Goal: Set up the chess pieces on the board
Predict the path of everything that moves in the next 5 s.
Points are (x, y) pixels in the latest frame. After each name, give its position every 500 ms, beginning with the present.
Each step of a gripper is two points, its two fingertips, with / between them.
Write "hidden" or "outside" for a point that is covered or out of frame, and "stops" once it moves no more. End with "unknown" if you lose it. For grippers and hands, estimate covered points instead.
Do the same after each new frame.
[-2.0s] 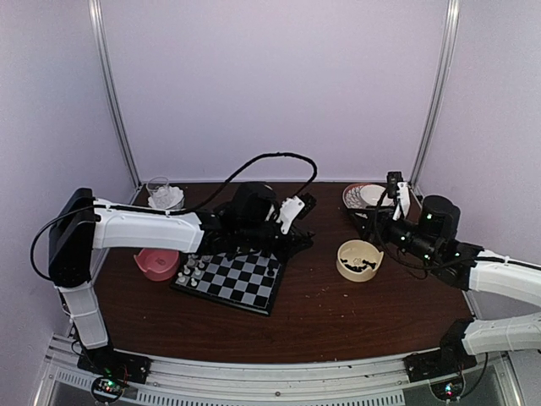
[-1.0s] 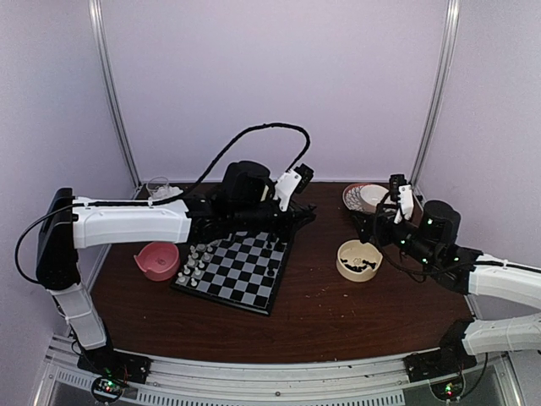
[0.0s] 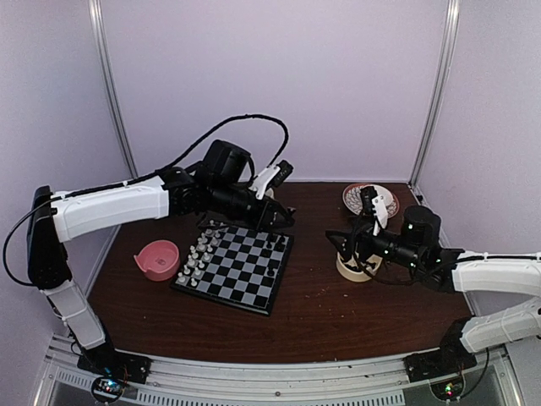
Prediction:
black chess piece: (290, 211) (269, 250) (264, 265) (265, 269) (264, 270) (263, 271) (262, 271) (262, 266) (262, 261) (264, 258) hidden
robot's left gripper: (292, 223)/(293, 224) (270, 255)/(271, 256) (262, 271)/(263, 272) (264, 274)/(265, 276) (266, 278)/(268, 279) (266, 280)/(267, 281) (264, 274)/(267, 277) (261, 269)/(266, 274) (262, 260)/(267, 264) (263, 262)/(264, 263) (260, 262)/(262, 263)
robot's right gripper: (325, 234)/(346, 220) (306, 259)/(324, 226) (288, 272)/(292, 235) (276, 285)/(271, 257) (268, 278)/(265, 265) (268, 274)/(267, 268) (268, 274)/(267, 268) (269, 265)/(269, 259) (269, 259)/(270, 252) (269, 267)/(271, 248) (275, 273)/(274, 252)

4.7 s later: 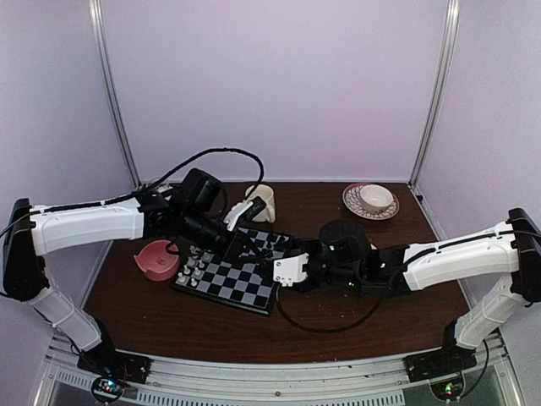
black chess piece: (265, 258) hidden hidden hidden hidden (242, 242) (243, 242) (243, 242) (249, 241) (269, 242) (282, 244)
robot's left gripper: (261, 259)/(262, 259) (259, 264)/(260, 264) (259, 269)/(260, 270) (244, 256)/(253, 264) (226, 235)/(234, 246) (235, 230)/(238, 239) (241, 237)/(242, 242) (243, 241)/(243, 243) (246, 235)/(246, 237) (270, 229)/(272, 230) (286, 240)/(287, 241)
robot's right gripper: (274, 272)/(275, 247) (269, 269)/(268, 251) (267, 268)/(266, 261) (264, 269)/(263, 262) (254, 258)/(255, 250) (243, 253)/(245, 246) (242, 252)/(244, 246) (241, 255)/(243, 249) (246, 254)/(255, 230) (309, 241)/(324, 226) (321, 238)/(338, 226)

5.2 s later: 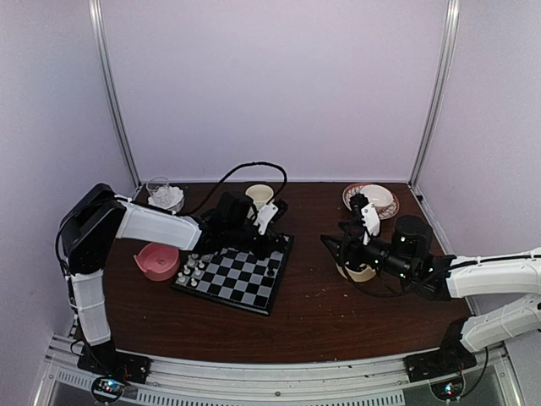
robot's left gripper: (284, 243)/(285, 244) (283, 242)/(285, 244) (282, 246)/(283, 247) (279, 248)/(281, 250) (278, 247)/(283, 252) (278, 246)/(284, 252) (260, 214)/(269, 220) (229, 237)/(244, 249) (215, 228)/(241, 245) (210, 225)/(238, 241) (206, 226)/(234, 240)
robot's right gripper: (322, 236)/(339, 224) (321, 236)/(339, 224) (321, 236)/(339, 224) (321, 236)/(339, 224) (321, 236)/(338, 224) (324, 236)/(343, 224) (336, 223)/(367, 218) (347, 236)/(373, 233) (346, 236)/(368, 235) (353, 233)/(375, 233) (357, 242)/(374, 243)

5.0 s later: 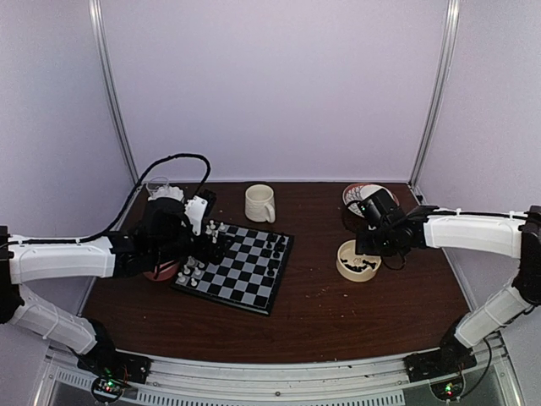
black chess piece: (358, 269) (358, 269) (357, 269) (356, 269) (357, 267) (358, 264) (358, 264) (357, 263) (355, 252) (331, 248) (290, 266)
robot's right gripper: (357, 243)/(373, 245) (351, 254)/(364, 255) (345, 263)/(359, 265) (346, 265)/(352, 266) (350, 261)/(355, 262) (356, 251)/(362, 251) (355, 257)/(364, 257) (358, 258)/(361, 258) (361, 249)/(363, 249) (333, 237)/(335, 237) (286, 259)/(288, 258)

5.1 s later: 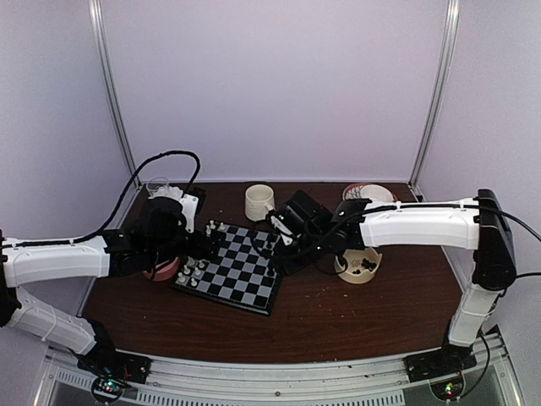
black chess piece: (278, 271) (270, 278) stops
robot's left gripper: (194, 225)/(225, 235) (192, 224)/(223, 233) (192, 224)/(223, 233) (193, 224)/(224, 234) (193, 224)/(224, 234) (192, 222)/(223, 232) (193, 222)/(224, 232) (198, 223)/(228, 234) (202, 223)/(231, 237) stops
robot's right gripper: (279, 263)/(281, 262) (265, 272)/(267, 271) (265, 276)/(267, 275) (265, 276)/(268, 275) (262, 279)/(271, 273) (274, 260)/(284, 254) (315, 243)/(327, 238) (332, 232)/(346, 229) (340, 226)/(355, 223) (341, 224)/(356, 222) (346, 221)/(362, 219)

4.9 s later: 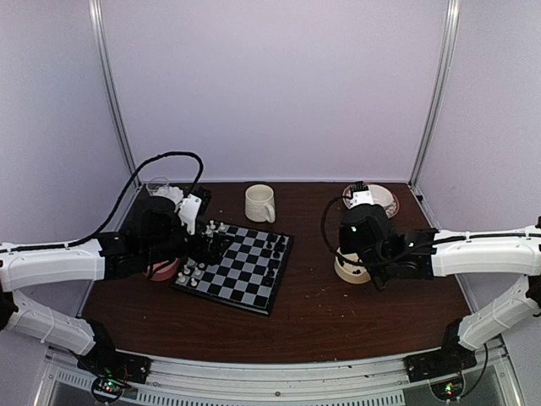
robot's right gripper: (345, 221)/(361, 219) (347, 221)/(363, 219) (349, 221)/(365, 220) (351, 220)/(367, 219) (352, 222)/(368, 221) (355, 224)/(370, 224) (363, 226)/(376, 225) (351, 246)/(359, 246) (343, 257)/(350, 257) (339, 259)/(346, 259) (341, 259)/(343, 259)

